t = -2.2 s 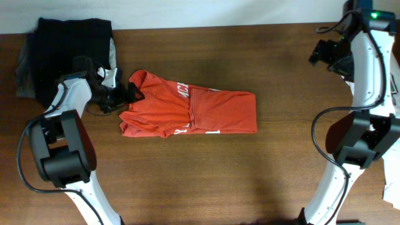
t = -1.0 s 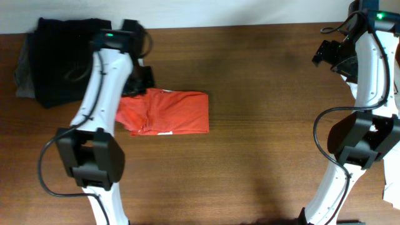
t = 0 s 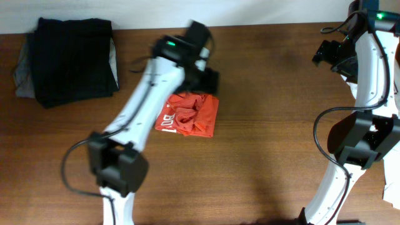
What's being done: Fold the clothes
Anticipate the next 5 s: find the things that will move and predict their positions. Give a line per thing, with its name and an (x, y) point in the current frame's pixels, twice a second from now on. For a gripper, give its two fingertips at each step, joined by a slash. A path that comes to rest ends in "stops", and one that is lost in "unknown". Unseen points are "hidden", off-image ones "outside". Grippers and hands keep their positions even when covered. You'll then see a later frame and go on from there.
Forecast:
red T-shirt with white lettering: (187, 114) (187, 112) (187, 112) (190, 111) (191, 111) (191, 111) (191, 110) (193, 108) (197, 109) (202, 111) (208, 112)
robot's left gripper: (189, 91)/(217, 91) (156, 93)/(182, 87) (167, 97)/(184, 93) (190, 93)/(190, 93) (219, 96)/(245, 101) (175, 113)/(202, 116) (211, 127)/(212, 127) (202, 103)/(230, 110) (214, 106)/(226, 108) (221, 104)/(249, 112) (150, 91)/(171, 83)

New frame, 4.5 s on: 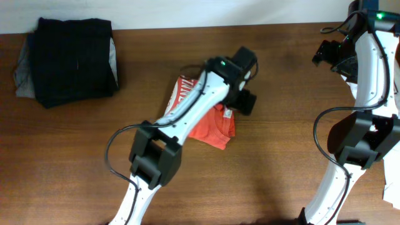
red T-shirt with white lettering: (202, 111) (208, 112) (209, 110) (151, 67) (104, 44) (78, 35) (67, 51) (64, 54) stops
robot's left gripper: (221, 104)/(249, 112) (150, 91)/(171, 83) (193, 105)/(196, 105) (131, 64)/(132, 64) (87, 40)/(88, 40) (46, 32)/(47, 31) (19, 71)/(46, 55) (46, 62)/(72, 42) (84, 87)/(124, 82) (91, 121)/(130, 118) (113, 133)/(148, 144)

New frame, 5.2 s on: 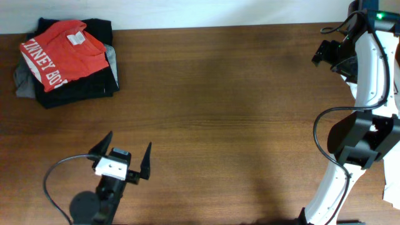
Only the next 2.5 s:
robot's left gripper: (112, 131)/(148, 142) (111, 141)/(145, 146) stops
robot's right gripper: (318, 65)/(346, 80) (318, 65)/(346, 80) (317, 65)/(345, 79) (309, 58)/(354, 68) (303, 141)/(335, 149) (284, 135)/(313, 136)

